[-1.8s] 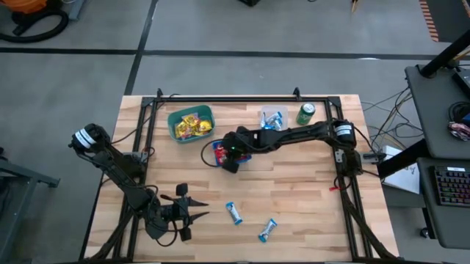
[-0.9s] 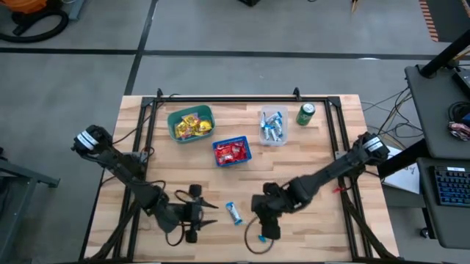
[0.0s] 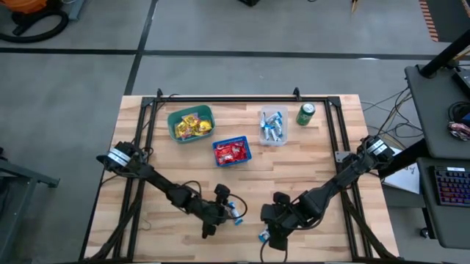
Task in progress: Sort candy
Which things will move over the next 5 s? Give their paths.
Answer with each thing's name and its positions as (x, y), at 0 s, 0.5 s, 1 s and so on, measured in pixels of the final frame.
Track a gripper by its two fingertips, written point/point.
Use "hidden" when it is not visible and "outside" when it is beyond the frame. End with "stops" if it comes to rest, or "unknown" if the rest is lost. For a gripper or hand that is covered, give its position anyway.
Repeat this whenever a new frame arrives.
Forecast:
blue and white wrapped candy: (234, 213) (236, 210) (238, 221) (243, 225) (246, 227) (257, 180) (268, 140) (274, 125) (277, 120) stops
robot's left gripper: (233, 207)/(231, 215) (233, 209)/(233, 209) (237, 222)/(237, 222) (242, 225)/(242, 225) (243, 225)/(242, 226) (237, 215)/(236, 223) (229, 206)/(228, 214) (229, 206)/(228, 214) (222, 204)/(222, 212) (221, 198)/(221, 207) (216, 189)/(216, 198)
robot's right gripper: (268, 231)/(269, 221) (261, 229)/(261, 219) (253, 231)/(252, 220) (246, 232)/(244, 222) (246, 230)/(245, 229) (255, 187)/(255, 186) (273, 119)/(274, 119) (267, 128)/(272, 122) (269, 199)/(268, 190) (271, 231)/(269, 222) (269, 233)/(267, 225)

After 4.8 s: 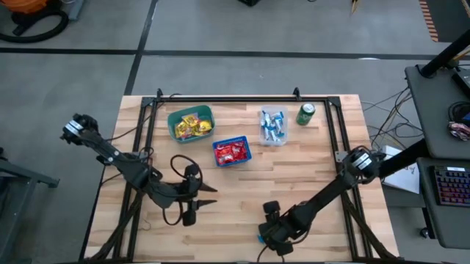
blue and white wrapped candy: (267, 230) (259, 216) (251, 201) (247, 192) hidden (269, 117) stops
robot's left gripper: (217, 192)/(217, 201) (215, 188)/(215, 197) (214, 188)/(214, 196) (212, 181)/(213, 189) (209, 179)/(210, 186) (208, 176)/(209, 183) (198, 176)/(198, 176) (193, 151)/(193, 151) stops
robot's right gripper: (270, 236)/(268, 227) (268, 229)/(267, 226) (265, 227)/(265, 226) (253, 162)/(253, 162) (277, 111)/(277, 111) (276, 114)/(277, 111) (263, 133)/(263, 129) (278, 147)/(278, 144) (292, 151)/(292, 148) (294, 151)/(294, 148) (297, 156)/(297, 153)

